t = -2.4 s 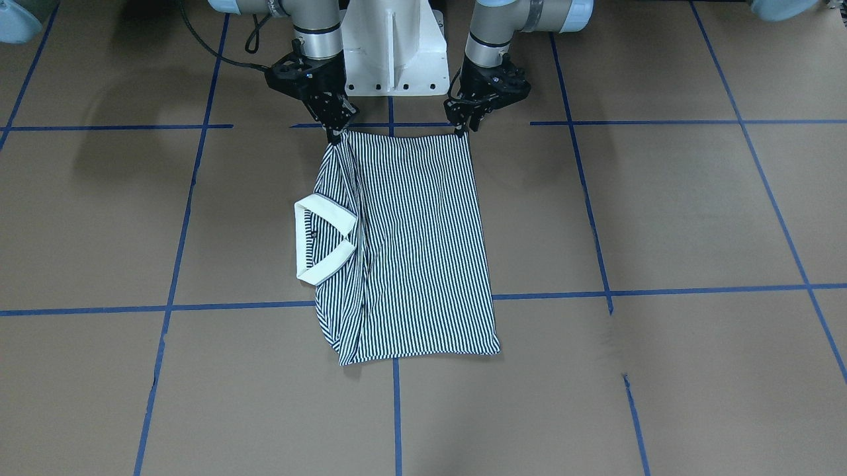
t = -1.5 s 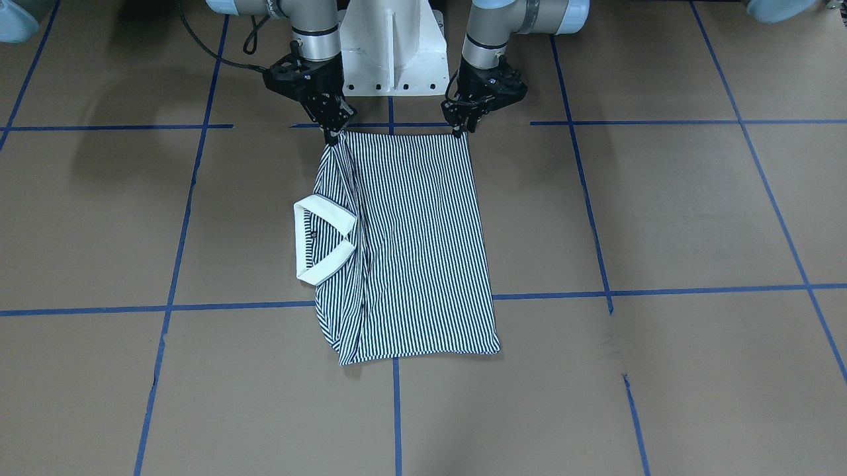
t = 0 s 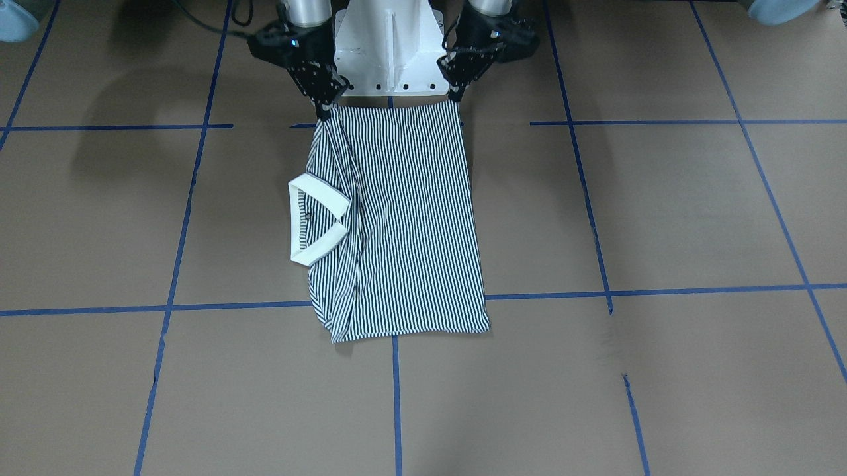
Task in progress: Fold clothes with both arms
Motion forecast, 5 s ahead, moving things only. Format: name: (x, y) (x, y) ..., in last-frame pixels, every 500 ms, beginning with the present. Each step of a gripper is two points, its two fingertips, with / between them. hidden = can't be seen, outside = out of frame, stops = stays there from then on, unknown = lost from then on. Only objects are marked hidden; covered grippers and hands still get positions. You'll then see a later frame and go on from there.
striped shirt with white collar: (392, 223) (391, 233) (390, 242) (389, 248) stops
robot's left gripper: (454, 102)/(453, 102) (461, 97)/(460, 97) (476, 174)/(475, 174) (482, 263)/(481, 263) (516, 298)/(495, 303) (566, 261)/(520, 262) (747, 242)/(692, 230) outside outside outside outside
robot's right gripper: (326, 124)/(325, 123) (311, 113)/(310, 112) (317, 179)/(316, 179) (328, 282)/(326, 281) (317, 359)/(281, 338) (226, 352)/(184, 332) (9, 333)/outside outside outside outside outside

